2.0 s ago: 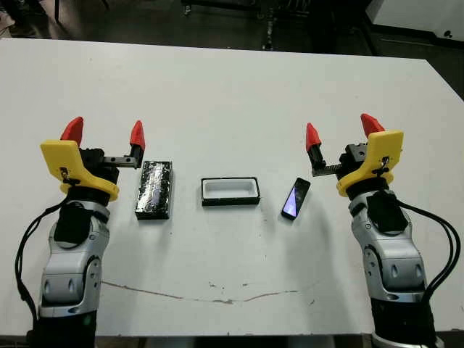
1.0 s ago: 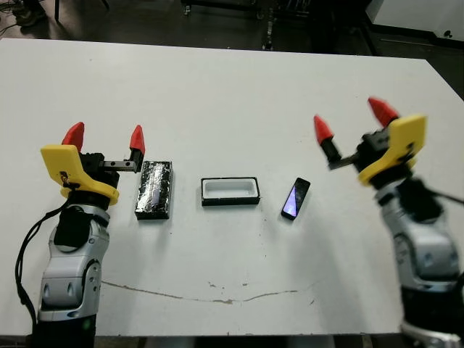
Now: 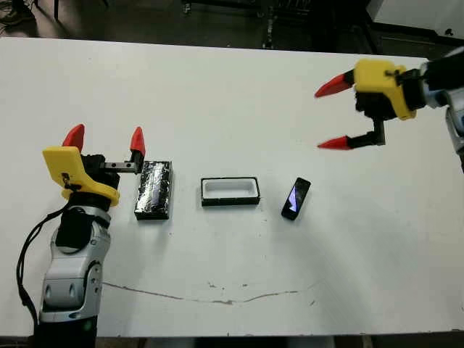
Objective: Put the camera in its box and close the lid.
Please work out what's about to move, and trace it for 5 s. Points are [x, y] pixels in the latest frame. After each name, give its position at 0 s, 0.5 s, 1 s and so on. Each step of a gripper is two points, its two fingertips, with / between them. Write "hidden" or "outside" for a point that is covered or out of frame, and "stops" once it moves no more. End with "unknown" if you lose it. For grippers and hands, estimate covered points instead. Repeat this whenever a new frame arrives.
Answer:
small black camera: [296, 199] [296, 199] [296, 199] [296, 199] [296, 199] [296, 199] [296, 199] [296, 199] [288, 196] [283, 195] [284, 182]
right gripper: [318, 146]/[315, 96] [331, 166]/[300, 121] [332, 184]/[291, 147] [327, 187]/[288, 154] [322, 189]/[284, 155] [315, 196]/[279, 164] [309, 202]/[275, 172] [304, 202]/[274, 176] [299, 198]/[278, 183] [292, 198]/[277, 185] [291, 187]/[279, 173]

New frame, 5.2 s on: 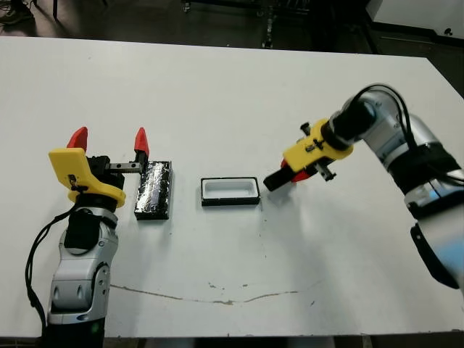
small black camera: [285, 176] [283, 149] [278, 128] [259, 132] [254, 141] [246, 138] [239, 143] [236, 149] [234, 155] [232, 162] [231, 168]
right gripper: [291, 181]/[281, 167] [287, 157]/[283, 141] [279, 138]/[281, 121] [258, 143]/[264, 127] [254, 152]/[258, 135] [247, 149]/[249, 132] [242, 153]/[242, 137] [239, 159]/[239, 143] [237, 165]/[236, 149] [235, 172]/[234, 156] [234, 177]/[233, 161]

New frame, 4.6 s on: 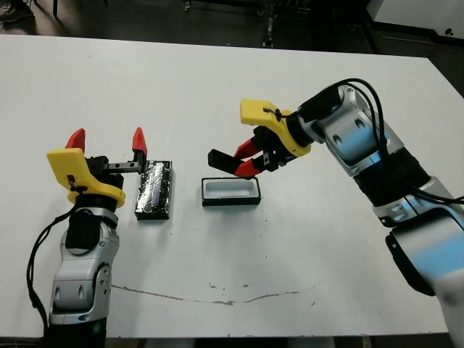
small black camera: [231, 164] [231, 169] [233, 170] [233, 176] [234, 179] [233, 182] [232, 185] stops
right gripper: [234, 174]/[233, 157] [233, 178]/[233, 162] [235, 180]/[234, 164] [236, 185]/[235, 169] [237, 189]/[236, 173] [237, 191]/[235, 174] [237, 193]/[235, 176] [236, 194]/[234, 178] [236, 194]/[234, 178] [236, 194]/[234, 178] [238, 198]/[235, 175]

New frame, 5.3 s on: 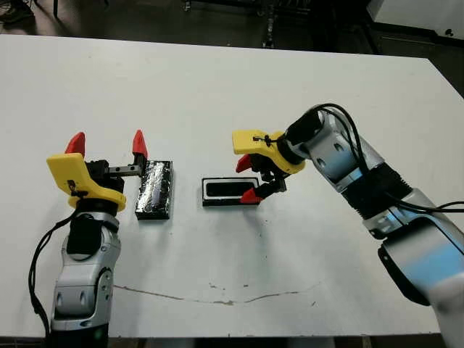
left gripper: [83, 132]/[139, 130] [79, 129]/[138, 130] [76, 126]/[137, 130] [86, 130]/[144, 133] [116, 144]/[163, 142] [126, 164]/[170, 162] [130, 172]/[176, 171] [135, 179]/[180, 177] [131, 181]/[177, 180] [132, 186]/[177, 186] [130, 190]/[175, 189]
right gripper: [240, 201]/[236, 172] [258, 166]/[265, 138] [276, 132]/[294, 105] [287, 115]/[306, 95] [288, 126]/[293, 120] [283, 132]/[286, 128] [279, 136]/[281, 132] [278, 138]/[280, 135] stops

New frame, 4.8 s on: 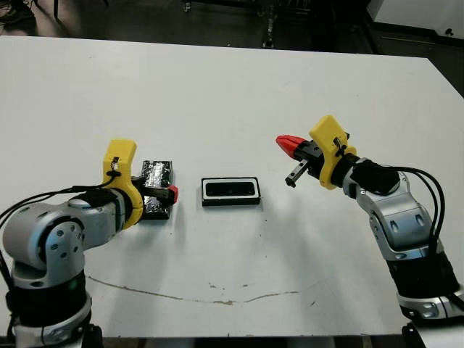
glossy black box lid: [154, 190] [154, 190] [146, 191] [122, 160] [122, 97] [155, 108] [181, 132] [187, 144] [192, 160] [196, 175] [199, 179]
left gripper: [131, 190]/[176, 190] [129, 189]/[173, 188] [128, 189]/[164, 191] [104, 162]/[141, 163] [98, 94]/[140, 109] [137, 98]/[165, 125] [170, 116]/[185, 149] [177, 128]/[190, 160] [182, 144]/[194, 176] [187, 160]/[199, 191] [189, 165]/[201, 195]
right gripper: [276, 140]/[278, 136] [274, 141]/[276, 138] [274, 141]/[276, 138] [273, 142]/[276, 138] [280, 142]/[282, 138] [297, 133]/[300, 129] [311, 124]/[313, 121] stops

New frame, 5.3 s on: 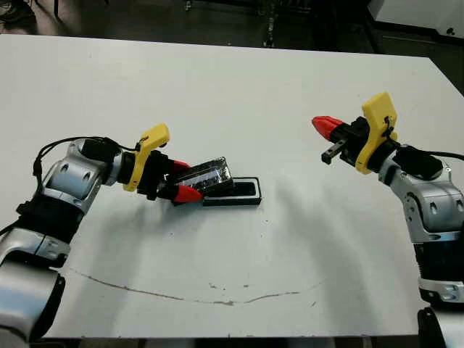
glossy black box lid: [200, 181] [204, 185] [204, 186] [209, 186] [215, 187] [222, 187] [232, 188] [236, 188] stops
left gripper: [191, 167]/[202, 197] [194, 171]/[206, 201] [195, 172]/[207, 202] [200, 173]/[211, 203] [209, 173]/[217, 204] [217, 173]/[224, 205] [227, 174]/[233, 206] [232, 174]/[238, 207] [235, 174]/[240, 207] [239, 174]/[242, 208] [242, 173]/[244, 209]

